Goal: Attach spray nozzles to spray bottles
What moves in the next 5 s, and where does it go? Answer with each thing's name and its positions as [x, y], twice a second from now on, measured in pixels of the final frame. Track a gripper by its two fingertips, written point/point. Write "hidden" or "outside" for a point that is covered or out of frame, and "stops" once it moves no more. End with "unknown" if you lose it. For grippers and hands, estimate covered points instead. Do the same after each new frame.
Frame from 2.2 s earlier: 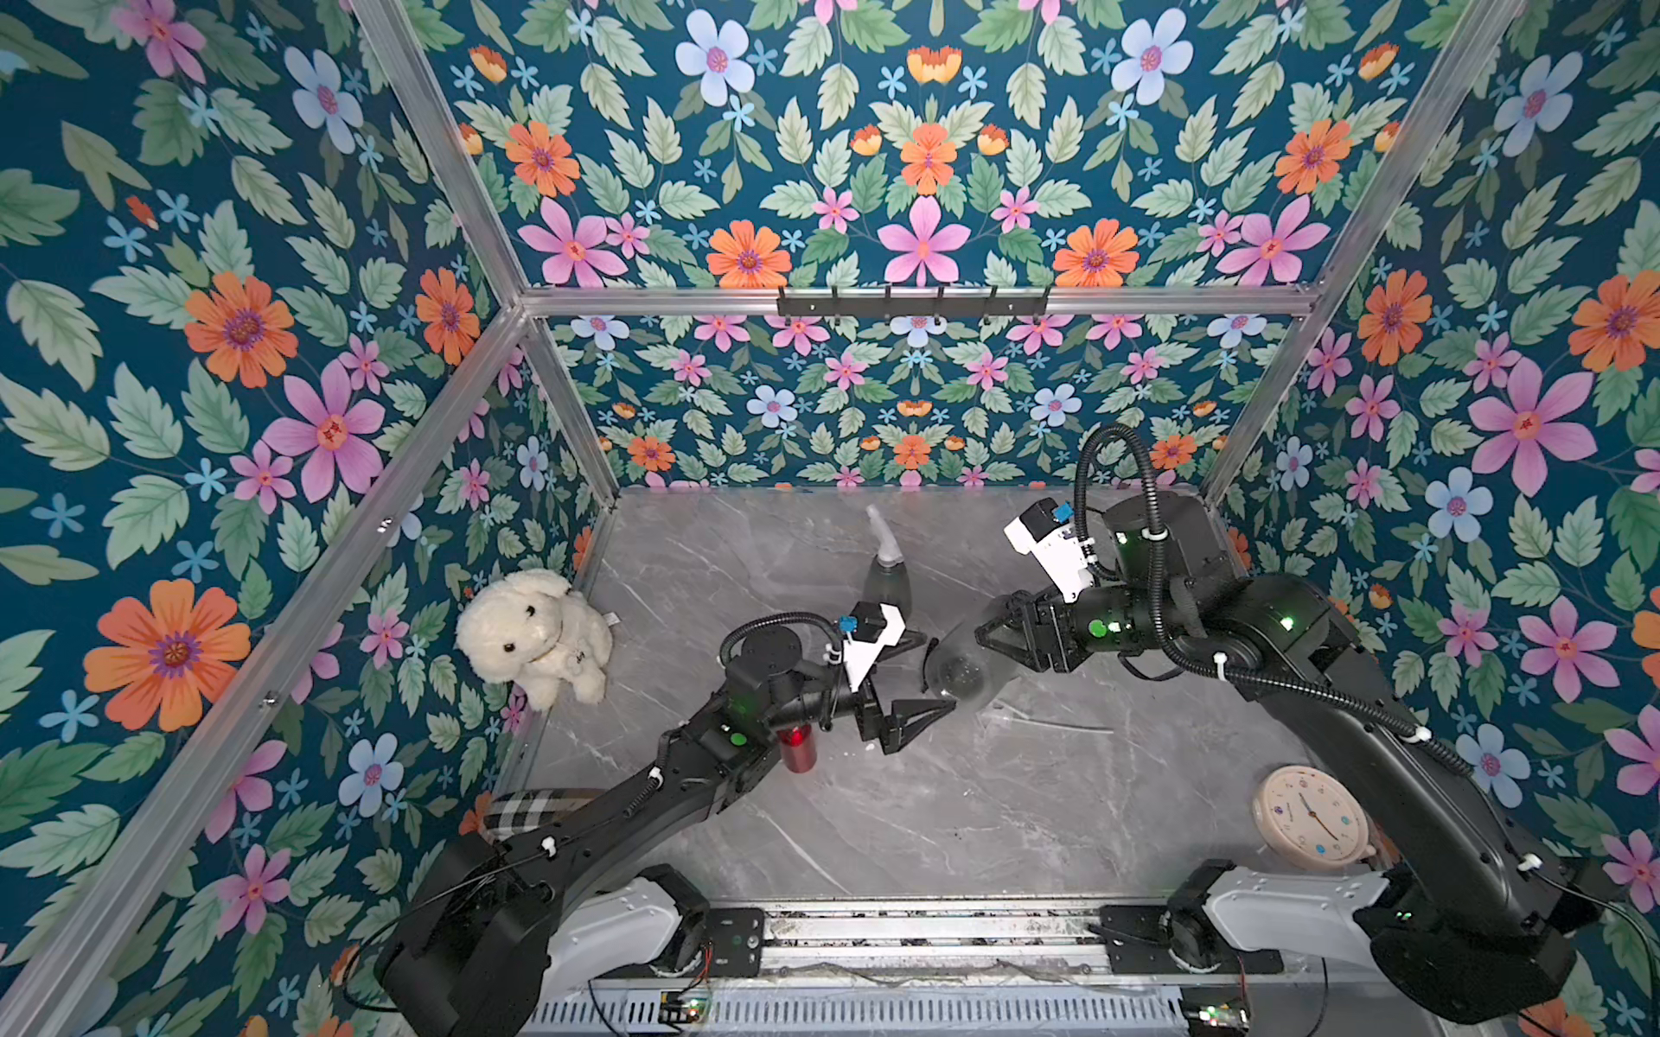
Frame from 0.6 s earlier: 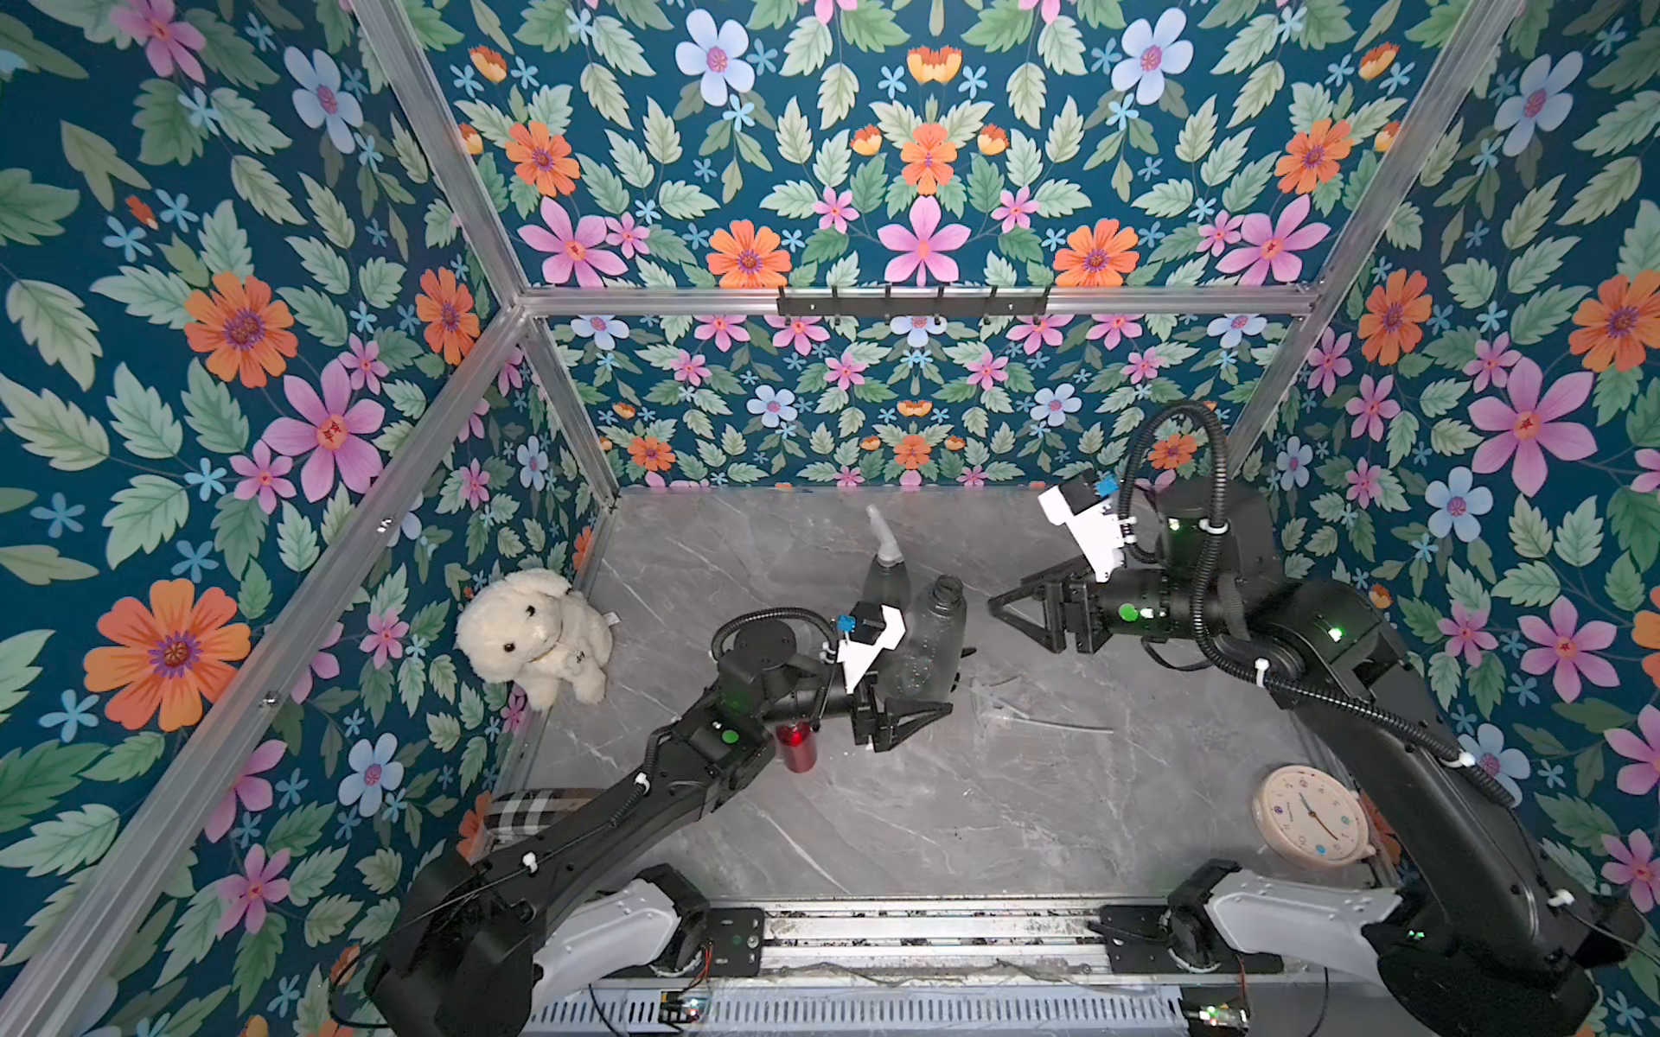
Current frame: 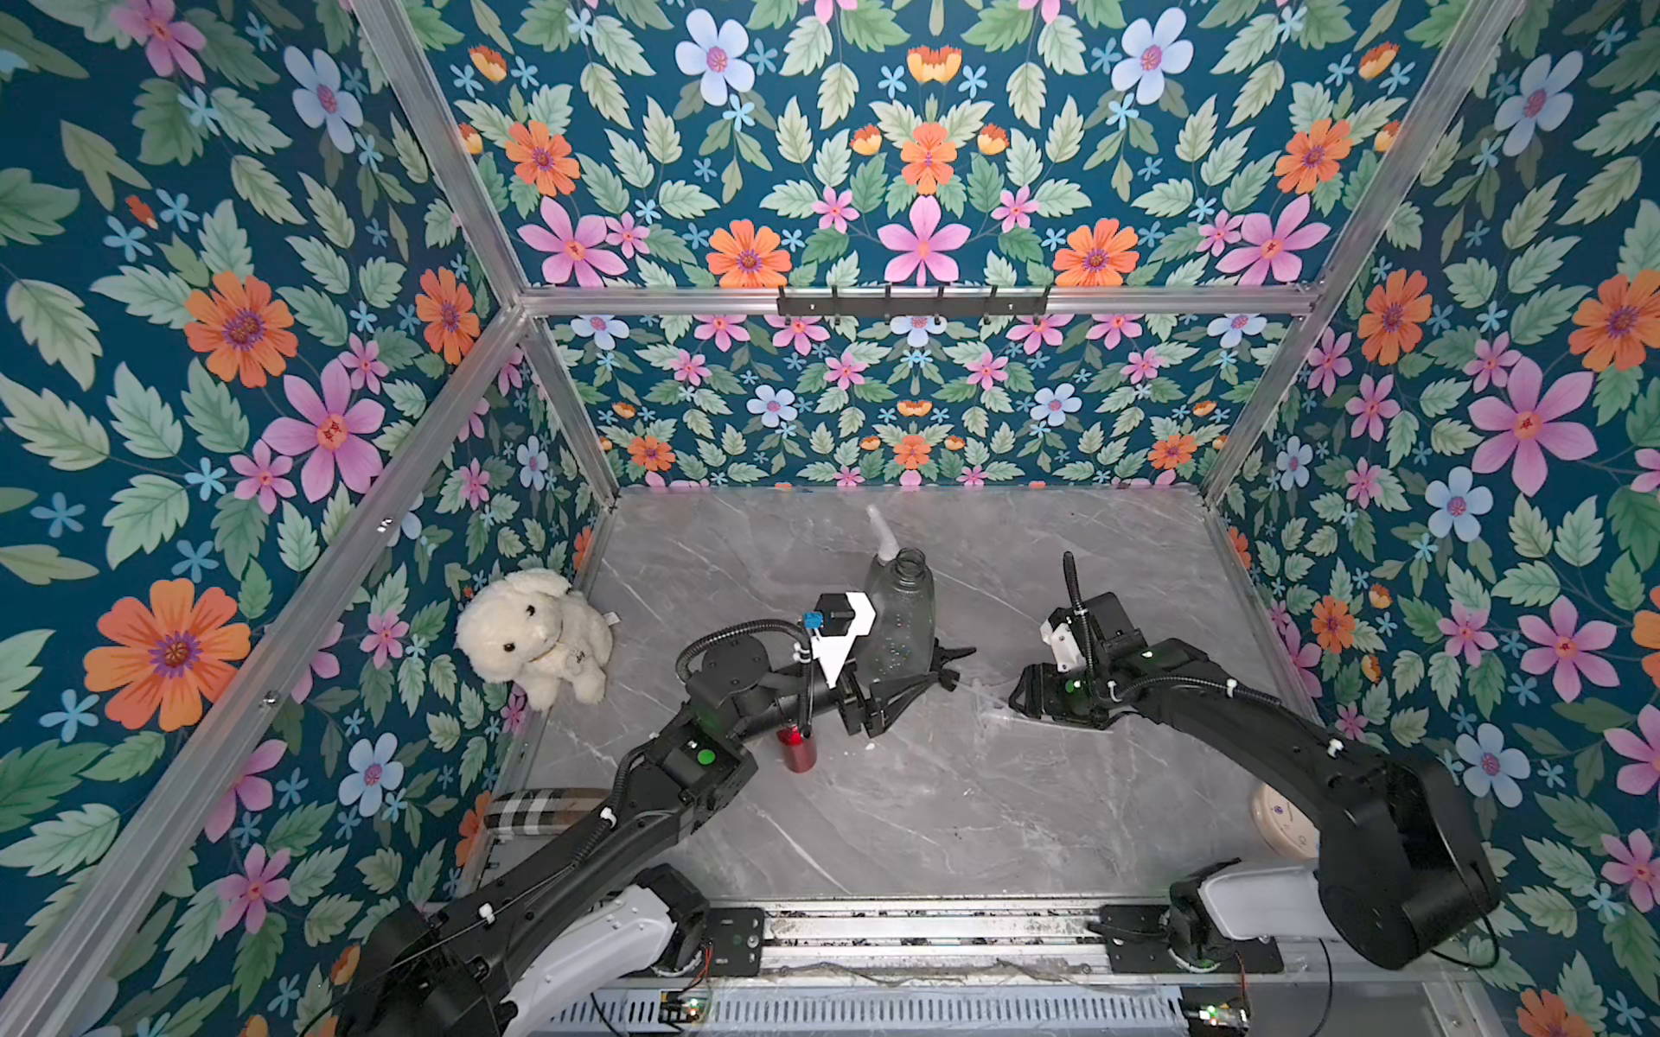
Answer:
white spray nozzle with tube: [1004, 703] [1004, 703] [1004, 703] [1006, 703] [1008, 708] [1002, 737] [996, 766] [990, 784] [988, 791] [991, 740] [1009, 573]
robot's right gripper: [1010, 704]/[1046, 710] [996, 732]/[1028, 740] [971, 700]/[992, 697] [982, 727]/[1002, 719] [994, 707]/[1021, 697] [997, 730]/[1029, 723] [970, 775]/[1004, 767] [980, 804]/[1002, 786] [991, 818]/[1008, 801] [975, 773]/[990, 761] [992, 598]/[1009, 590]

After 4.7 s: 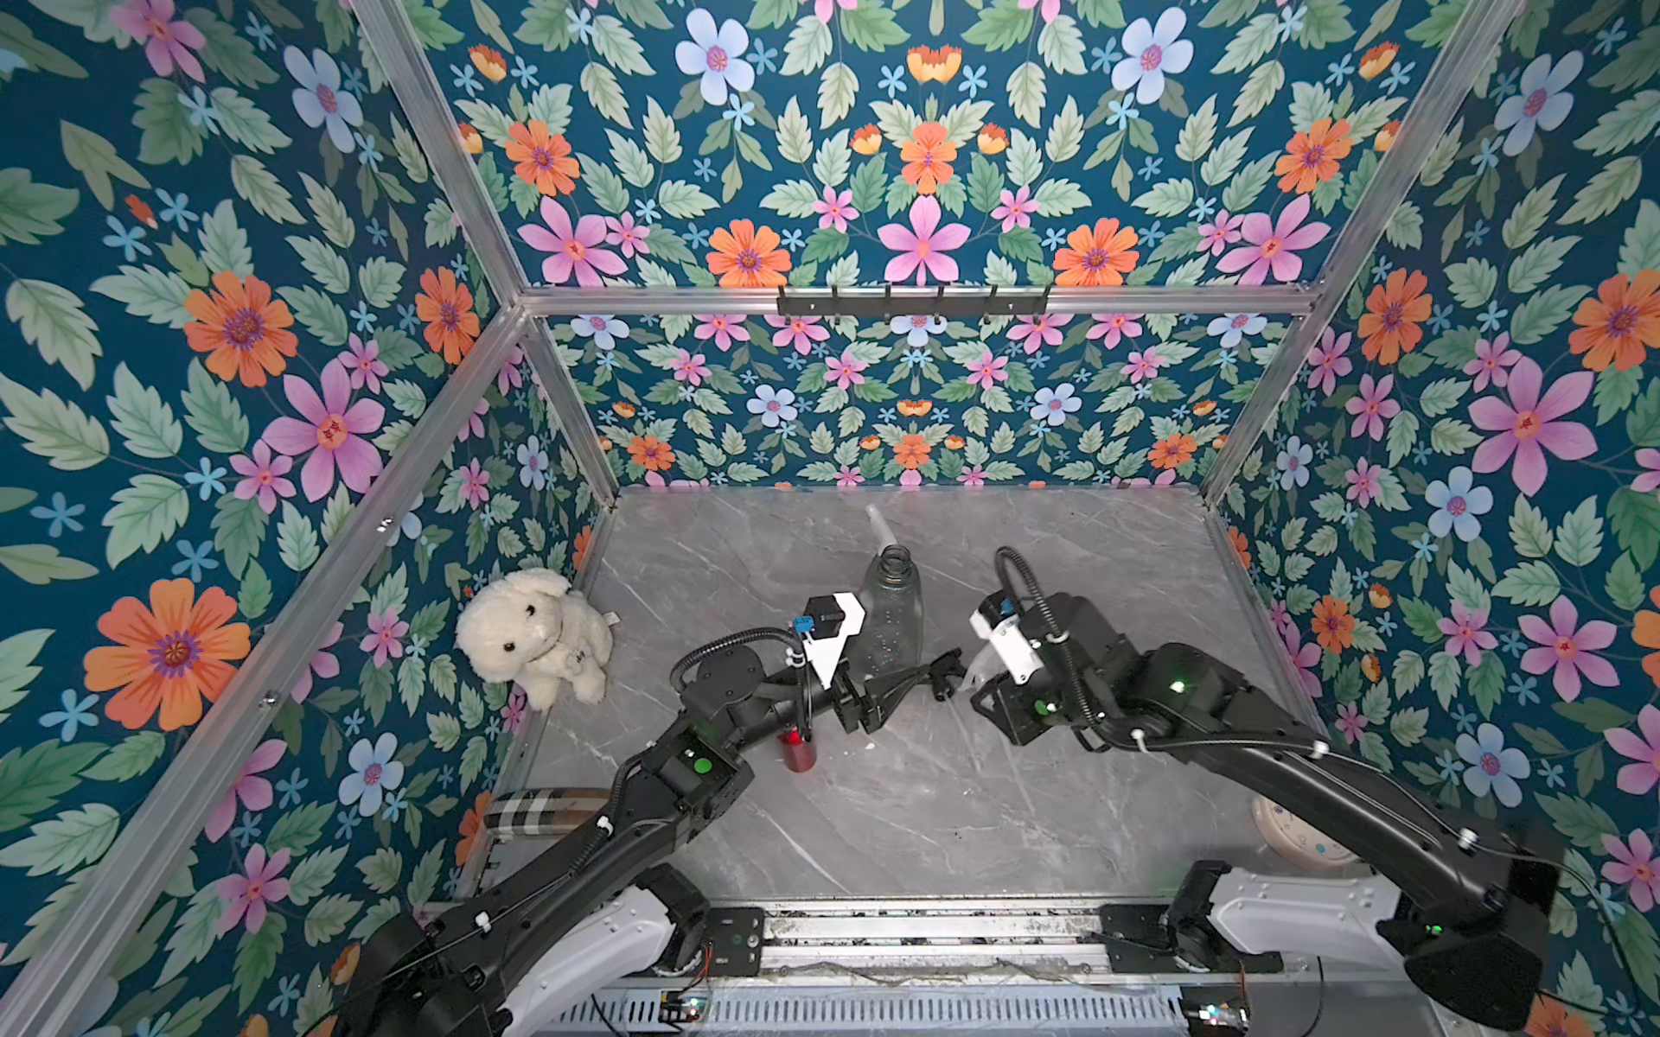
white spray nozzle with tube: [993, 705] [1014, 502] [1004, 401] [967, 425] [942, 464] [910, 513] [908, 520] [910, 525] [913, 529] stops
robot's right gripper: [976, 705]/[992, 695] [992, 503]/[1010, 493] [965, 419]/[983, 404] [938, 447]/[953, 429] [915, 490]/[929, 473] [889, 553]/[902, 535] [889, 547]/[903, 524] [881, 558]/[897, 533] [888, 562]/[911, 532] [895, 564]/[919, 532] [941, 567]/[969, 522]

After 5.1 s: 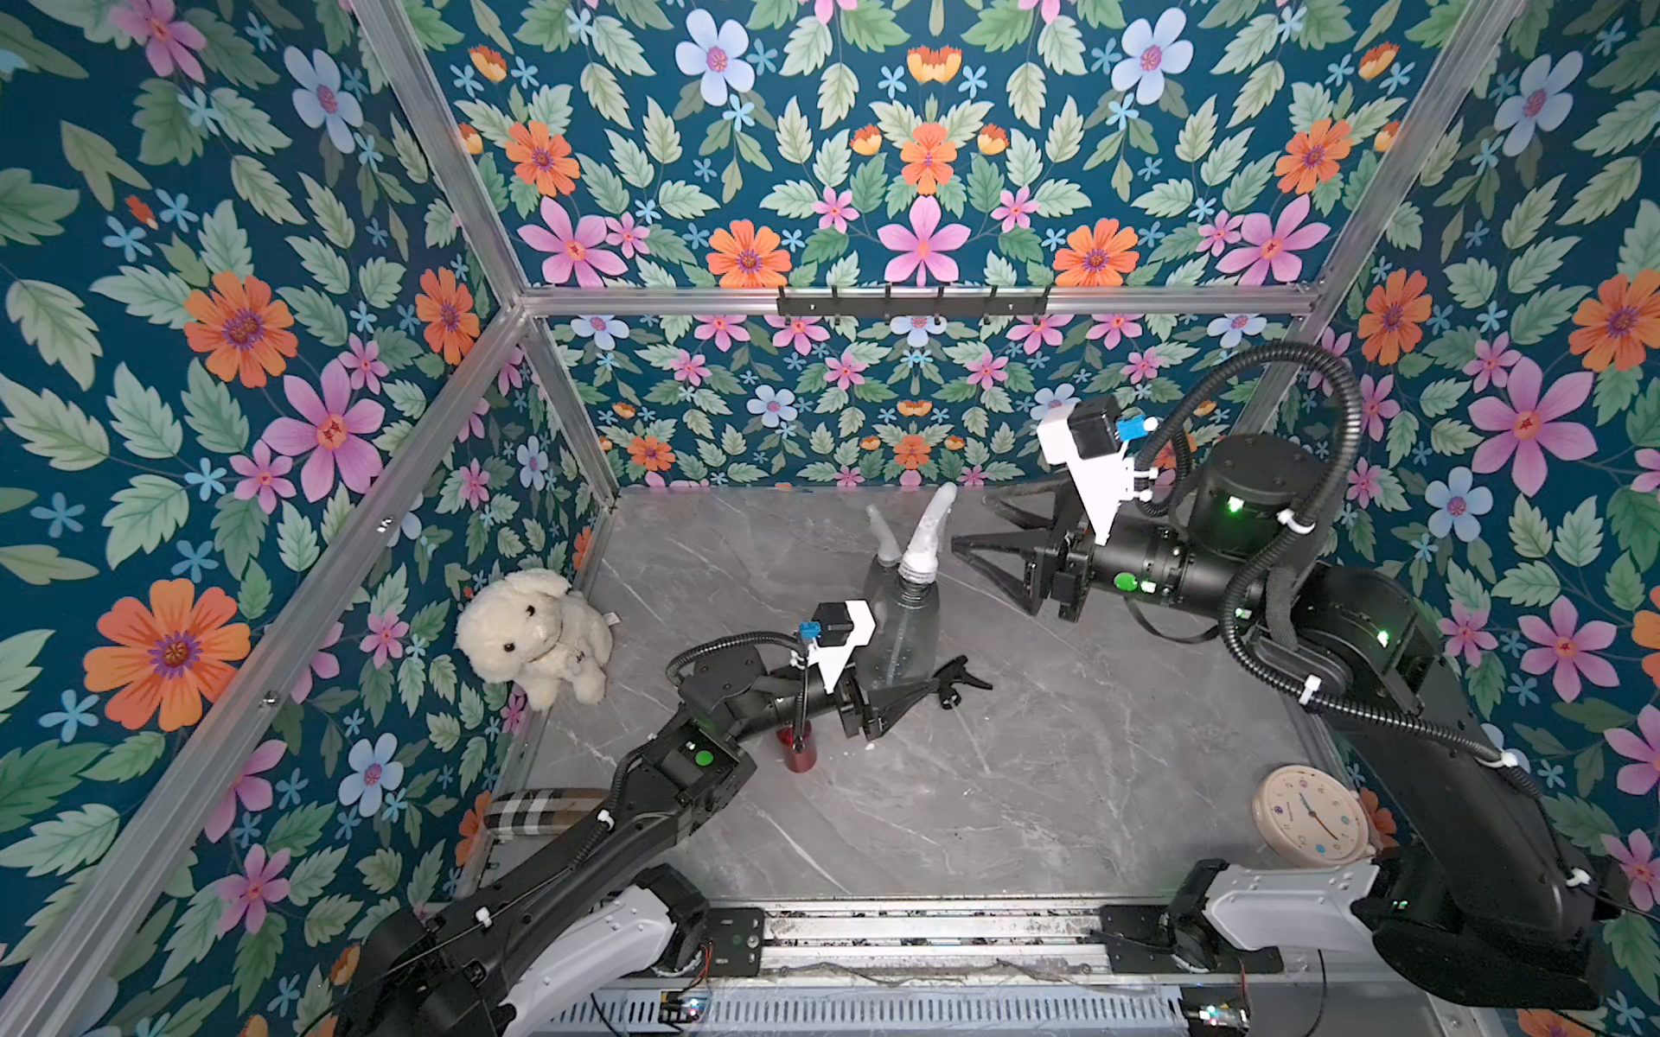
translucent gray spray bottle: [903, 638] [907, 650] [910, 648] [913, 643] [913, 640] [905, 635] [892, 618] stops
white spray nozzle with tube: [926, 544] [939, 553] [944, 550] [944, 552] [939, 550] [923, 547] [906, 528] [902, 518] [909, 518] [918, 526] [926, 535]
robot's left gripper: [912, 622]/[937, 682] [925, 640]/[942, 705] [924, 632]/[943, 694] [921, 627]/[944, 686] [920, 624]/[944, 683] [912, 623]/[939, 680] [889, 606]/[928, 653] [878, 599]/[924, 641] stops
robot's right gripper: [954, 542]/[982, 499] [949, 541]/[958, 495] [929, 566]/[935, 535] [923, 578]/[932, 550] [921, 569]/[930, 548] [909, 563]/[917, 549] [886, 544]/[899, 533] [872, 530]/[890, 520] [874, 532]/[916, 505] [887, 518]/[934, 482] [978, 554]/[1018, 517]

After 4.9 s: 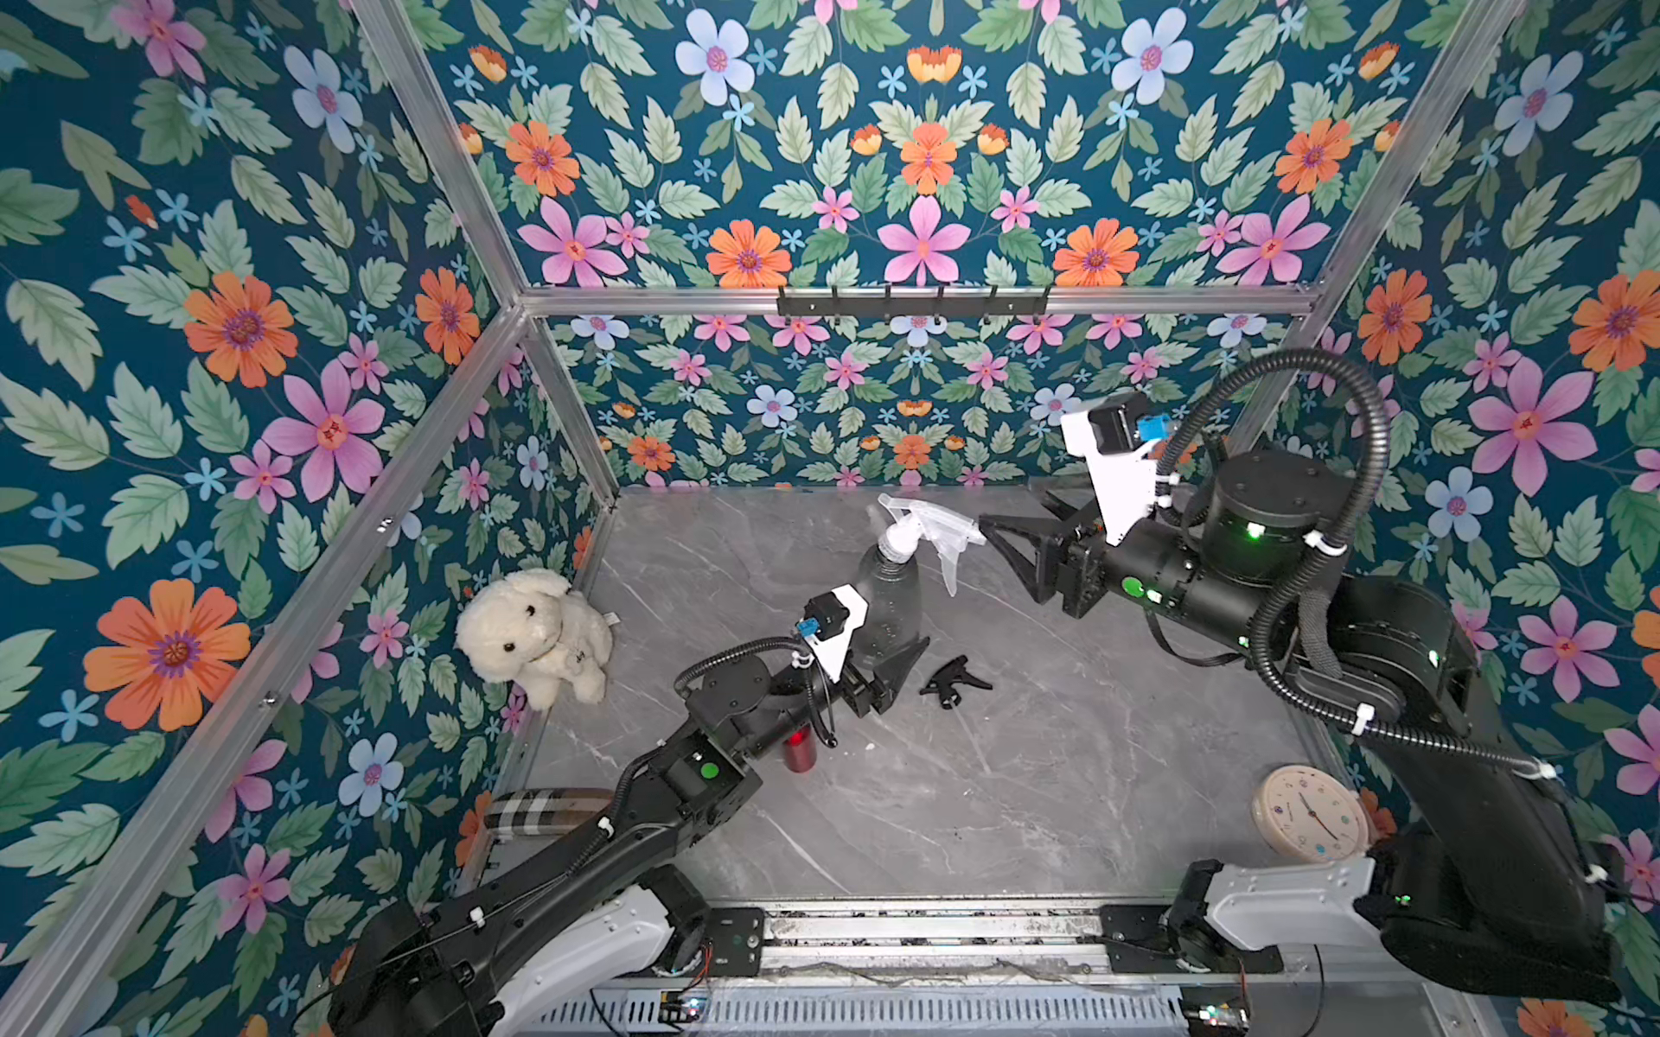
translucent gray spray bottle: [884, 612] [890, 617] [895, 622] [899, 625] [903, 627] [905, 630] [913, 635] [905, 640] [906, 637] [913, 635] [897, 638]
white spray nozzle with tube: [926, 534] [929, 539] [929, 547] [930, 548] [931, 550] [934, 552] [947, 563] [939, 568] [939, 563] [952, 563] [929, 563]
robot's left gripper: [884, 593]/[928, 640] [890, 594]/[933, 644] [896, 600]/[937, 650] [903, 606]/[942, 656] [904, 614]/[943, 662] [903, 622]/[940, 669] [909, 627]/[945, 676] [895, 631]/[934, 679] [899, 615]/[939, 664] stops
robot's right gripper: [979, 523]/[1025, 489] [949, 571]/[975, 536] [935, 546]/[944, 532] [937, 540]/[944, 532] [930, 543]/[938, 535] [934, 545]/[941, 538] [946, 555]/[953, 548] [937, 563]/[944, 556] [914, 550]/[936, 533] [945, 528]/[979, 495] [992, 538]/[1023, 515]

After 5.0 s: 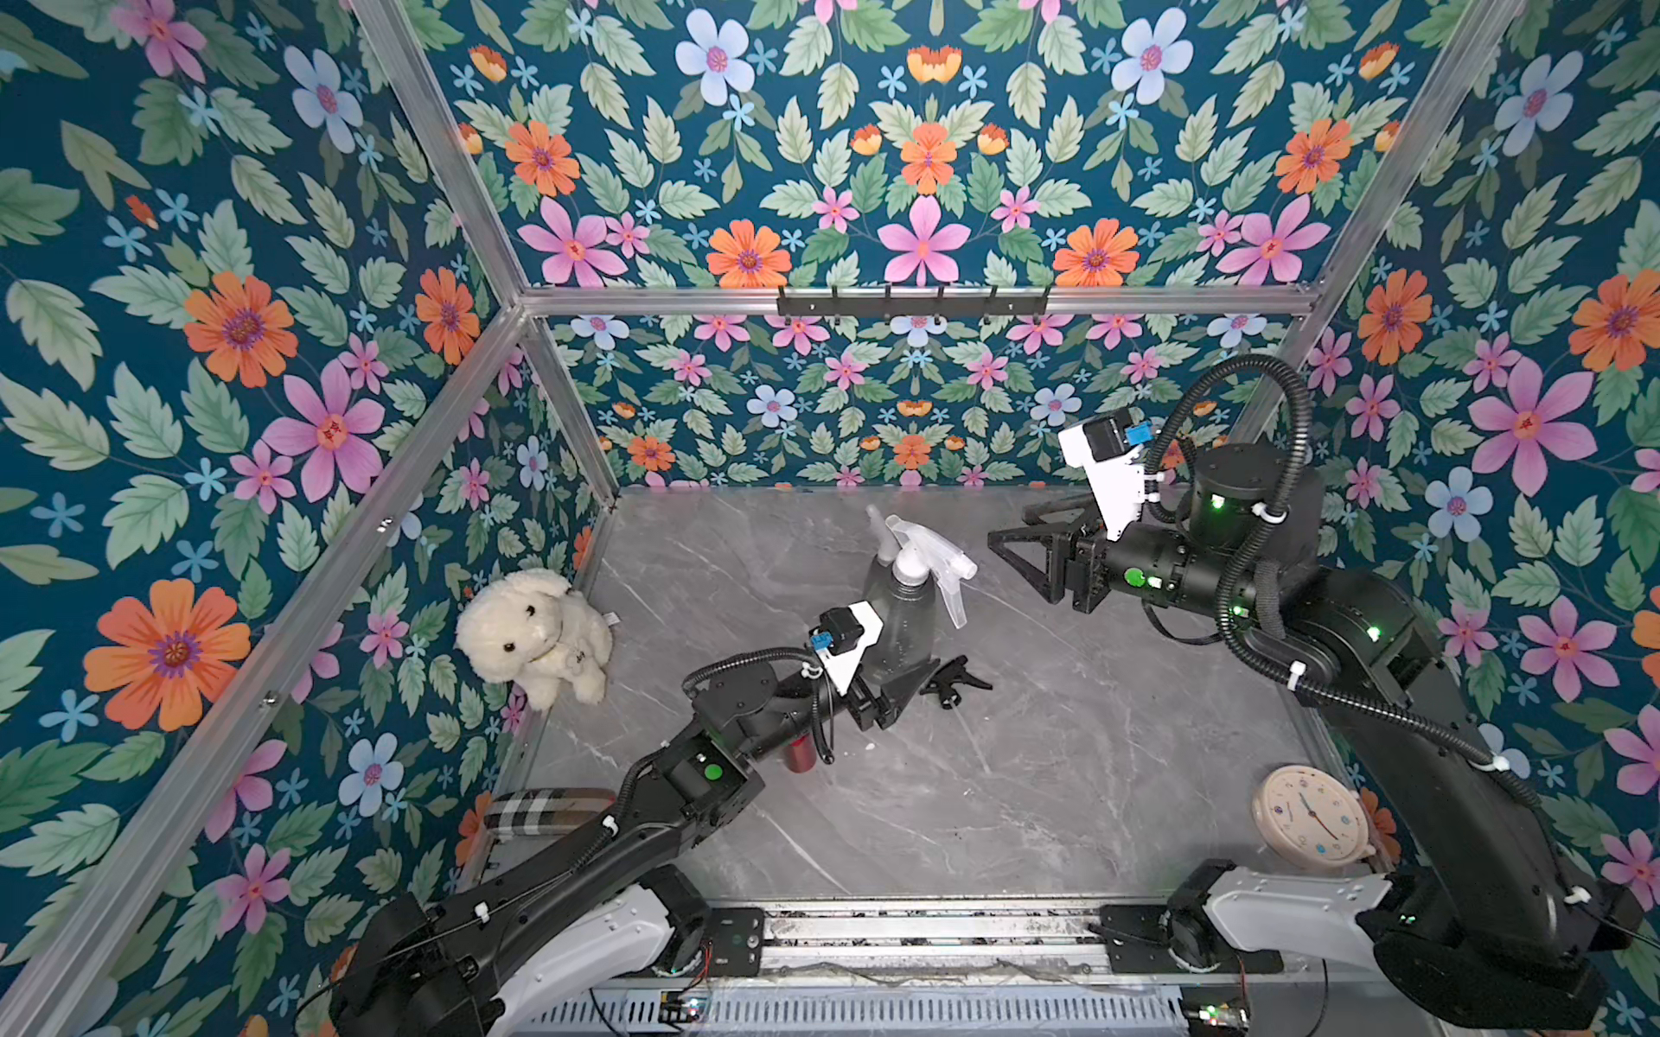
translucent gray spray bottle: [897, 638] [900, 635] [903, 643] [905, 652] [912, 655] [911, 650] [892, 623] [877, 602] [872, 588] [883, 598] [899, 618]
white spray nozzle with tube: [929, 563] [926, 560] [919, 569] [915, 579] [920, 583] [921, 577] [879, 544] [852, 518] [852, 486] [873, 495] [900, 519]
robot's left gripper: [899, 608]/[938, 661] [901, 607]/[940, 659] [909, 613]/[940, 671] [929, 632]/[946, 696] [935, 640]/[949, 703] [936, 637]/[950, 699] [902, 599]/[936, 651] [870, 574]/[920, 608] [862, 568]/[914, 599] [869, 575]/[915, 613] [910, 606]/[939, 658]
robot's right gripper: [992, 538]/[1023, 515] [940, 577]/[966, 542] [943, 603]/[958, 558] [937, 607]/[937, 560] [922, 603]/[918, 566] [911, 589]/[911, 572] [865, 567]/[877, 548] [839, 534]/[861, 524] [833, 564]/[876, 540] [932, 562]/[955, 531] [922, 567]/[926, 536]

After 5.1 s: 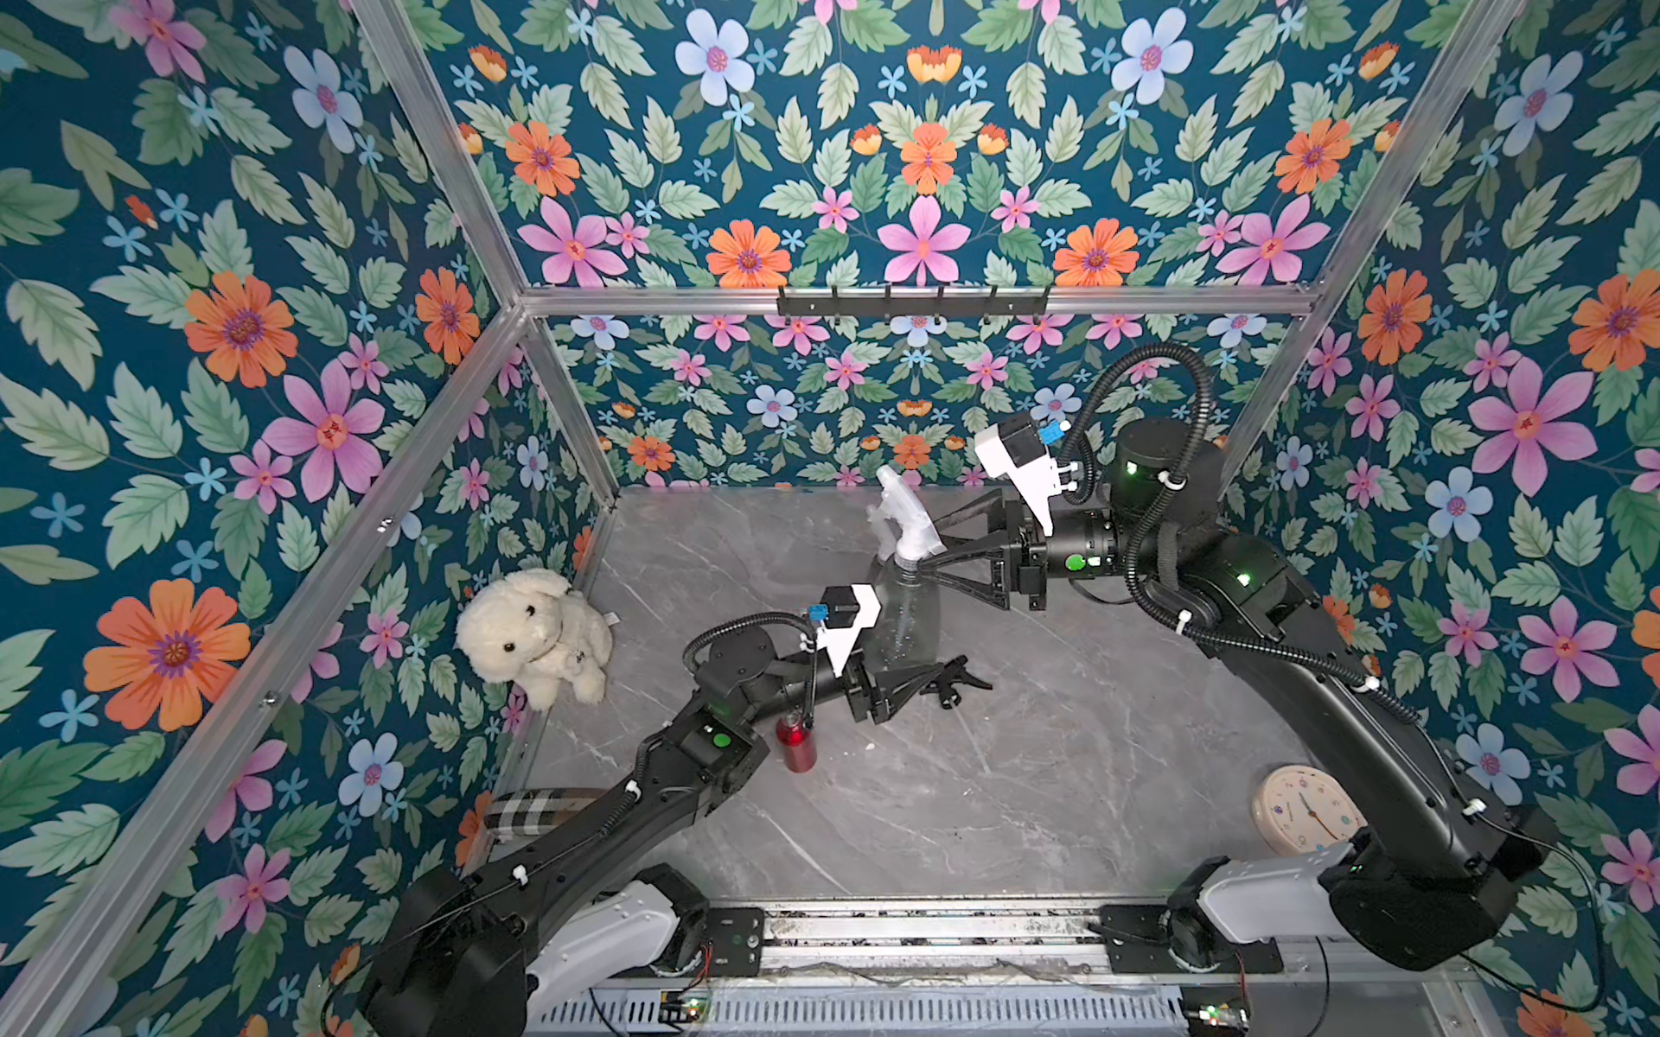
translucent gray spray bottle: [903, 622] [904, 622] [908, 624] [897, 611] [886, 594] [891, 595] [895, 596] [905, 612] [916, 627] [890, 596] [877, 576]
white spray nozzle with tube: [905, 524] [898, 528] [896, 538] [876, 520] [862, 496] [877, 497] [892, 498] [910, 513] [929, 529] [884, 493] [877, 472]
robot's left gripper: [915, 610]/[941, 664] [923, 618]/[945, 673] [923, 615]/[946, 670] [905, 597]/[936, 648] [878, 574]/[925, 608] [876, 569]/[925, 605] [896, 580]/[935, 628] [927, 613]/[949, 670] [932, 616]/[950, 675] [902, 575]/[938, 624] [871, 555]/[923, 585]
robot's right gripper: [919, 566]/[923, 535] [909, 561]/[912, 536] [906, 566]/[910, 547] [873, 560]/[883, 541] [850, 526]/[873, 518] [860, 571]/[901, 545] [944, 568]/[960, 538] [930, 580]/[932, 547] [918, 568]/[919, 550] [866, 542]/[879, 526] [849, 513]/[873, 506]

